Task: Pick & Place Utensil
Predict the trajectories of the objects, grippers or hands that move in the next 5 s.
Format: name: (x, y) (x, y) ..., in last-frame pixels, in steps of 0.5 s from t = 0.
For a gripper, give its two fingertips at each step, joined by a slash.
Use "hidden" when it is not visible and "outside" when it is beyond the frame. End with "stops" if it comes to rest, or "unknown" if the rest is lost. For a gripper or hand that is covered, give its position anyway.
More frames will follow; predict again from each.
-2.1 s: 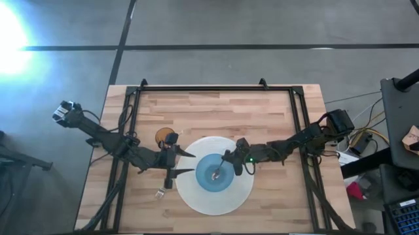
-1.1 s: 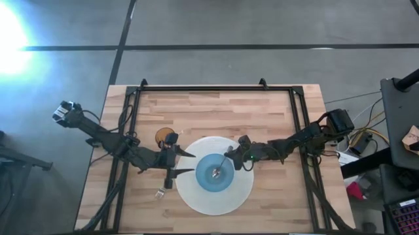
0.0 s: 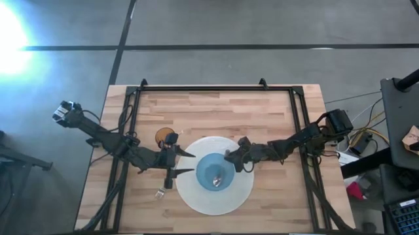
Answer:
robot's left gripper: (195, 157)/(194, 168) (195, 157)/(194, 168) (194, 158)/(193, 170) (183, 155)/(184, 166) (171, 170)/(172, 179) (162, 180)/(166, 187) (160, 189)/(165, 196) (155, 199)/(162, 202) (152, 198)/(158, 201) (159, 196)/(162, 204) (157, 179)/(161, 187)
robot's right gripper: (224, 158)/(226, 155) (225, 157)/(227, 153) (232, 149)/(234, 144) (244, 142)/(245, 136) (246, 139)/(247, 133) stops

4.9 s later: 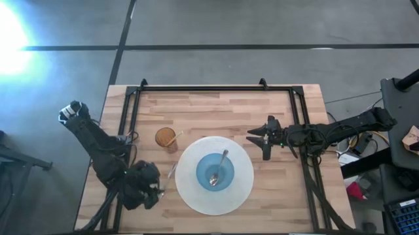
robot's left gripper: (159, 184)/(162, 193) (158, 174)/(164, 180) (159, 178)/(166, 183) (161, 180)/(168, 185) (161, 180)/(168, 185) (163, 182)/(170, 187) (163, 183)/(168, 186) (163, 184)/(164, 184) stops

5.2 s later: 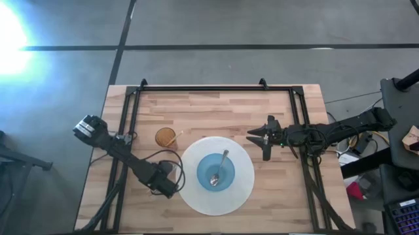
metal fork: (166, 183) (167, 179) (173, 169) (183, 164) (193, 163) (200, 155) (207, 149) (208, 143) (207, 138) stops
robot's left gripper: (161, 183)/(161, 183) (163, 182)/(163, 182) (172, 172)/(172, 172) (184, 166)/(184, 166) (195, 162)/(195, 162) (203, 152)/(203, 152) (211, 148)/(211, 148) (210, 141)/(210, 142) (208, 136)/(208, 136) stops
robot's right gripper: (246, 137)/(247, 133) (246, 137)/(247, 133) (246, 142)/(246, 137) (246, 143)/(246, 138) (246, 143)/(246, 138) (246, 143)/(246, 139) (240, 152)/(240, 147) (233, 153)/(233, 147) (223, 146)/(224, 139) (216, 139)/(219, 129) (210, 133)/(214, 123)

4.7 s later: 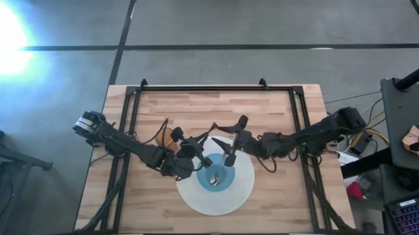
metal fork: (206, 136) (206, 135) (207, 135) (208, 135) (208, 134) (215, 132) (228, 136) (244, 143) (249, 148) (246, 151) (239, 154)
robot's left gripper: (207, 133)/(207, 134) (207, 133)/(207, 133) (207, 134)/(207, 134) (208, 134)/(208, 134) (208, 135)/(210, 137) (207, 134)/(212, 141) (209, 138)/(214, 147) (209, 147)/(212, 156) (206, 151)/(208, 161) (205, 153)/(207, 163) (203, 153)/(205, 163)
robot's right gripper: (212, 137)/(216, 128) (209, 131)/(214, 122) (210, 127)/(213, 122) (211, 125)/(212, 125) (211, 126)/(211, 126) (216, 126)/(216, 126) (229, 132)/(229, 132) (244, 135)/(244, 135) (252, 138)/(252, 138) (252, 134)/(252, 134) (247, 134)/(247, 134)

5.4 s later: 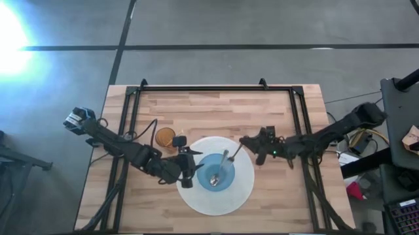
metal fork: (232, 157) (228, 163) (227, 168) (226, 171) (225, 172) (225, 172) (225, 172) (225, 171) (224, 170) stops
robot's right gripper: (240, 139)/(240, 139) (234, 146)/(234, 146) (231, 152)/(231, 152) (229, 156)/(229, 156) (228, 157)/(228, 157) (228, 156)/(229, 156) (230, 155)/(230, 155) (231, 155)/(231, 155) (230, 156)/(232, 154) (229, 157)/(232, 154) (236, 151)/(239, 147)

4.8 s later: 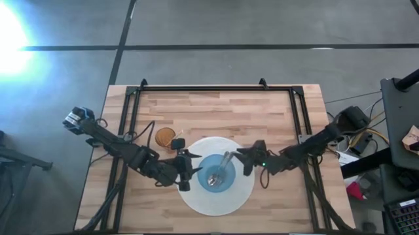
robot's left gripper: (201, 157)/(202, 167) (199, 154)/(200, 165) (190, 148)/(190, 159) (186, 135)/(186, 141) (176, 131)/(176, 131) (165, 135)/(165, 135) (158, 142)/(158, 142) (158, 148)/(158, 148) (160, 151)/(160, 151) stops
robot's right gripper: (233, 154)/(236, 150) (240, 147)/(242, 143) (248, 143)/(249, 138) (266, 132)/(266, 129) (280, 121)/(280, 121) (286, 121)/(286, 121) (280, 127)/(280, 127) (274, 133)/(274, 133) (269, 138)/(269, 138) (268, 149)/(268, 149) (266, 150)/(266, 150)

